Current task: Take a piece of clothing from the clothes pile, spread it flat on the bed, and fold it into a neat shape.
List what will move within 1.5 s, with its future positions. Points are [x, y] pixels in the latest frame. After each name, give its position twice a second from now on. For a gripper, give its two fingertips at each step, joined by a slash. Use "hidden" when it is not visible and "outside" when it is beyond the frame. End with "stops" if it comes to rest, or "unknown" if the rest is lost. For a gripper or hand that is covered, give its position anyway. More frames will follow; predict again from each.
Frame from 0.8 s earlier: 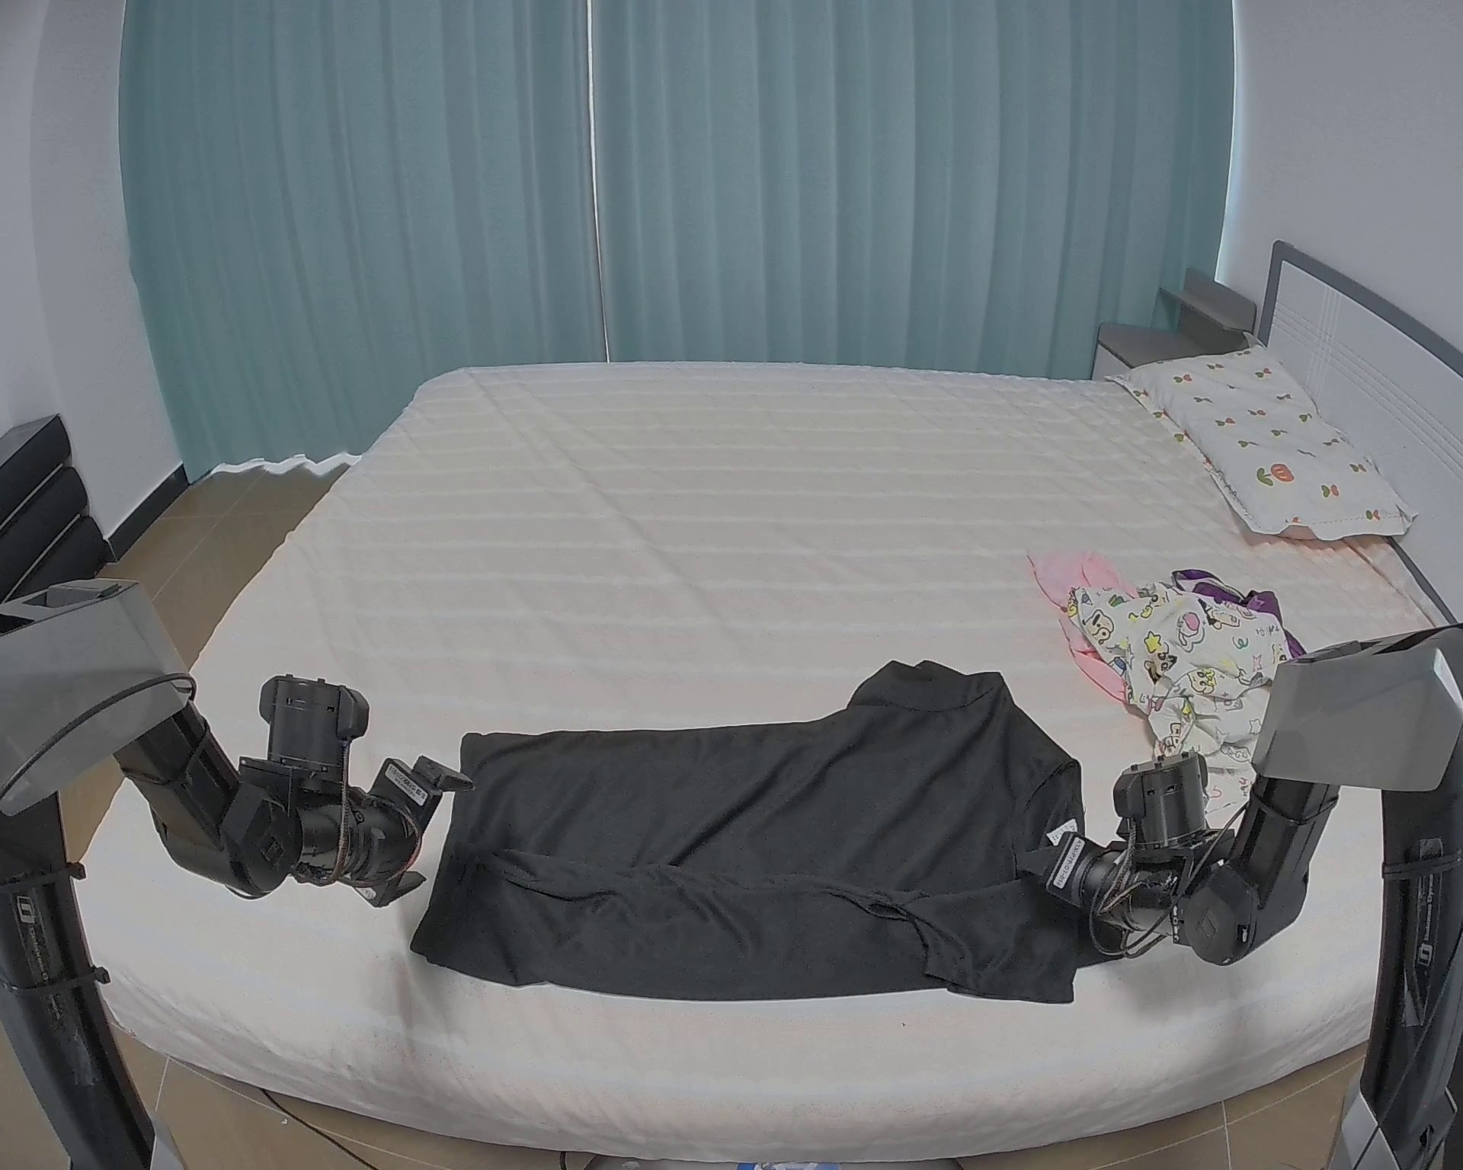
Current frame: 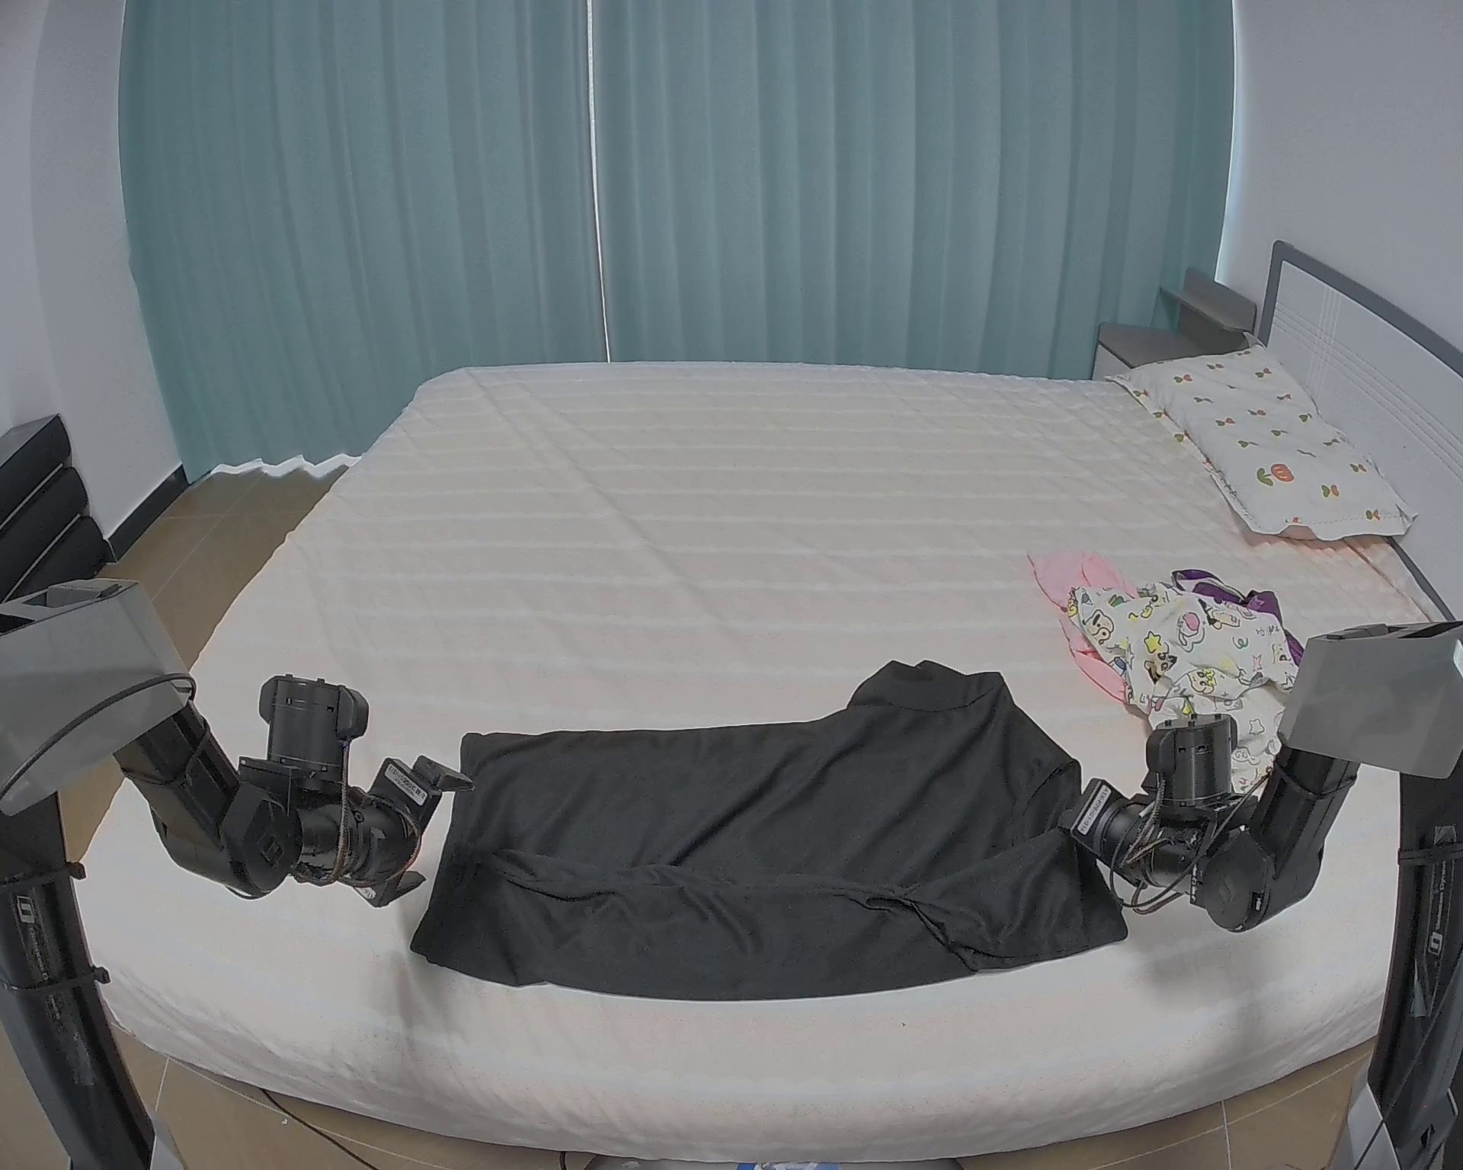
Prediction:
robot's right gripper: [1064, 807]/[1078, 819] [1015, 783]/[1080, 835] [892, 848]/[970, 888] [876, 921]/[962, 948]

